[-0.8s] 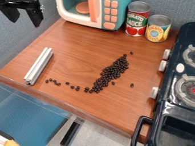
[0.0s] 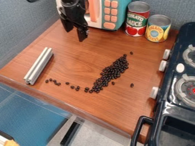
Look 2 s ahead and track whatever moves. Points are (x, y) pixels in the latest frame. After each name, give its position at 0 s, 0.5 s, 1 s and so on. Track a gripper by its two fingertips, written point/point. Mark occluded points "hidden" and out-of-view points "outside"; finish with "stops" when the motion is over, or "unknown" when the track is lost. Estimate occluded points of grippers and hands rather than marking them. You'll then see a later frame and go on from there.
black robot gripper: (68, 32)/(81, 41) (73, 29)/(85, 36) (71, 35)/(84, 41) (70, 37)/(83, 44) (66, 29)/(80, 36)

